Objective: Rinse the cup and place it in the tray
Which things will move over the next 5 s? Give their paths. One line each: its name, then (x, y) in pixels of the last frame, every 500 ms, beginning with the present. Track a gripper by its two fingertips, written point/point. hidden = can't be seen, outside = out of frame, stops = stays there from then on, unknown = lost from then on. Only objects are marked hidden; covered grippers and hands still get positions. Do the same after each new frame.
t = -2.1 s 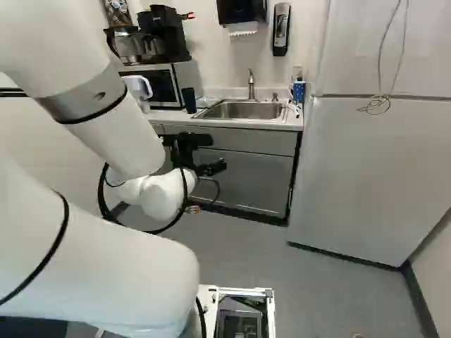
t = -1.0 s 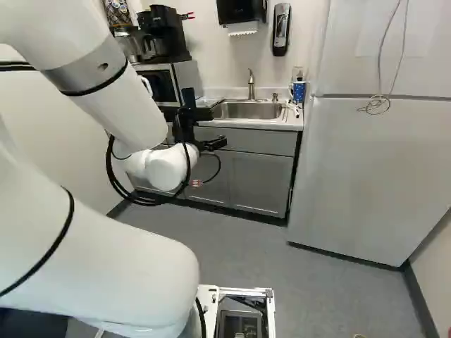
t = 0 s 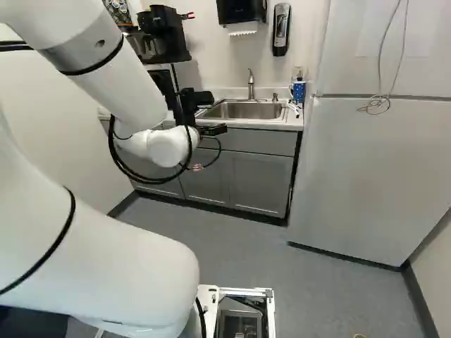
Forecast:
black two-finger gripper: (179, 123)/(225, 126) (179, 118)/(225, 121) (180, 114)/(227, 117) (180, 110)/(228, 113) (182, 105)/(230, 107) (183, 97)/(232, 100) (185, 88)/(233, 91) (185, 83)/(234, 86) stops

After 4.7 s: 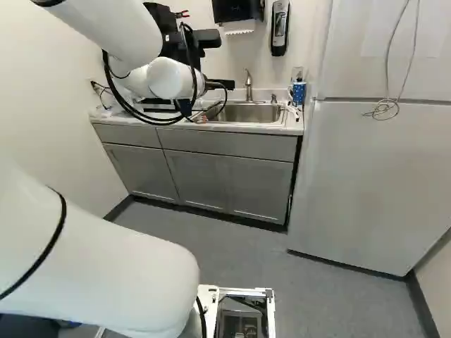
metal faucet handle: (248, 73) (244, 74) (240, 75) (245, 76) (254, 77) (262, 77) (260, 80) stops
black two-finger gripper: (185, 82)/(233, 85) (185, 82)/(233, 85) (185, 82)/(233, 85) (185, 82)/(233, 85) (185, 82)/(233, 85) (185, 82)/(233, 85) (185, 82)/(233, 85) (185, 82)/(234, 85) (189, 81)/(235, 84) (192, 80)/(237, 83) (196, 79)/(239, 82)

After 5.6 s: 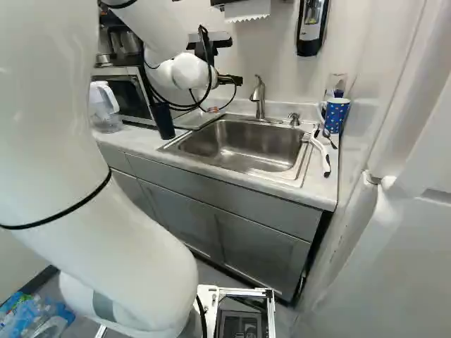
black two-finger gripper: (201, 78)/(242, 81) (206, 77)/(246, 80) (211, 77)/(250, 80) (216, 77)/(254, 80) (220, 77)/(258, 80) (223, 76)/(260, 79) (223, 76)/(260, 79) (225, 75)/(261, 77) (228, 73)/(262, 75) stops

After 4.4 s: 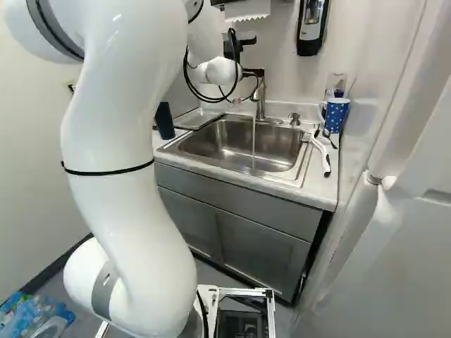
black two-finger gripper: (230, 70)/(264, 73) (230, 70)/(264, 73) (221, 70)/(257, 73) (210, 71)/(249, 74) (199, 74)/(241, 77) (195, 84)/(237, 88) (195, 95)/(235, 100) (195, 106)/(235, 112) (196, 117)/(236, 123) (200, 121)/(239, 127) (206, 121)/(245, 128)

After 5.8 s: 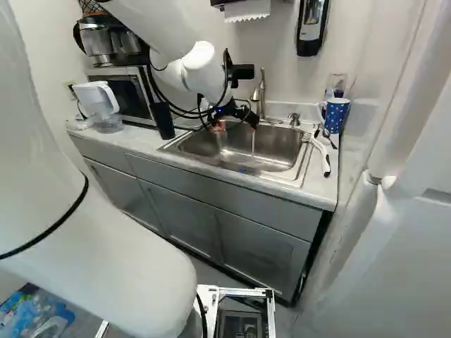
black two-finger gripper: (215, 123)/(254, 129) (219, 123)/(259, 130) (219, 124)/(259, 131) (215, 125)/(254, 132) (204, 124)/(244, 131) (194, 124)/(234, 130) (182, 123)/(222, 129) (171, 122)/(211, 128) (160, 122)/(199, 127) (150, 121)/(188, 126) (147, 122)/(185, 127)

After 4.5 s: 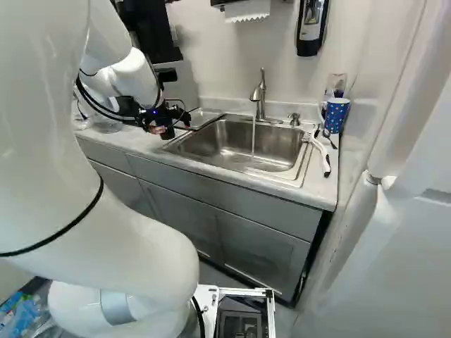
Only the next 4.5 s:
black two-finger gripper: (150, 121)/(188, 126) (147, 122)/(185, 127) (148, 121)/(185, 126) (149, 119)/(184, 124) (150, 117)/(184, 122) (150, 115)/(185, 119) stops

